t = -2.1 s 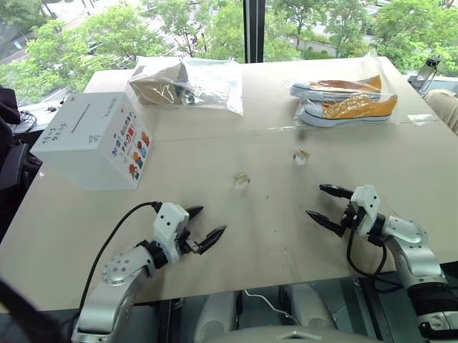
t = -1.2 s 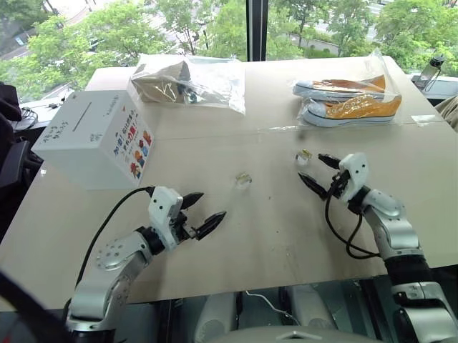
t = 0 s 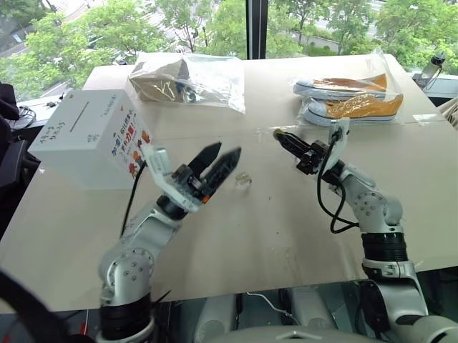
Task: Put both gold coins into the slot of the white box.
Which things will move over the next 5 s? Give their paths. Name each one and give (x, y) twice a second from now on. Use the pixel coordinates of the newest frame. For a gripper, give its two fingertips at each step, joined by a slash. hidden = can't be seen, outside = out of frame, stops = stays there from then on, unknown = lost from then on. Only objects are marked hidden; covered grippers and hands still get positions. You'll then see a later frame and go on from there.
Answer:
gold coin: (279, 134) (247, 116) (241, 116) (246, 119) (223, 104) (141, 80) (87, 87) hidden hidden hidden hidden
left gripper: (221, 142)/(240, 148) (228, 105)/(231, 105) (232, 107)/(235, 106) (237, 114)/(239, 114) (214, 99)/(217, 99) (137, 72)/(140, 72) (72, 86)/(76, 86) (51, 103)/(54, 104) (52, 113)/(55, 114) (55, 116)/(60, 117) (62, 101)/(78, 103)
right gripper: (279, 132)/(276, 135) (246, 114)/(245, 116) (240, 113)/(238, 115) (238, 114)/(236, 117) (246, 113)/(240, 118) (255, 107)/(245, 127) (244, 102)/(235, 139) (243, 102)/(233, 137) (244, 101)/(233, 136) (246, 100)/(234, 134) (247, 112)/(235, 145)

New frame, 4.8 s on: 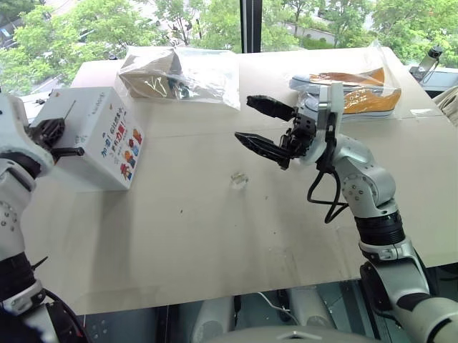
gold coin: (238, 177) (238, 177) (235, 176) (233, 174) (222, 161) (205, 139) (202, 134) hidden hidden hidden hidden
left gripper: (57, 119)/(64, 120) (69, 74)/(97, 79) (130, 148)/(151, 159) (167, 192)/(183, 205) (169, 170)/(185, 179) (183, 131)/(191, 134) (197, 123)/(201, 125) (143, 102)/(147, 103) (73, 74)/(77, 76) (50, 103)/(53, 105) (60, 109)/(63, 110)
right gripper: (247, 100)/(235, 134) (248, 131)/(235, 162) (238, 153)/(229, 177) (230, 171)/(228, 175) (223, 158)/(221, 161) (209, 136)/(208, 139) (206, 131)/(204, 134) (212, 118)/(207, 129) (220, 102)/(212, 124) (218, 106)/(211, 129) (218, 107)/(212, 129)

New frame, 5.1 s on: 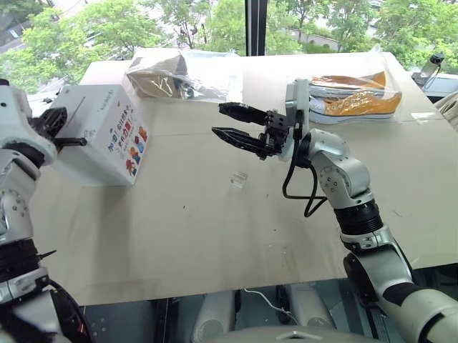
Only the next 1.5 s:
left gripper: (62, 108)/(66, 109) (66, 109)/(75, 110) (79, 99)/(98, 103) (99, 83)/(124, 91)
right gripper: (218, 107)/(212, 129) (218, 106)/(212, 129) (224, 112)/(218, 134) (235, 121)/(229, 142)

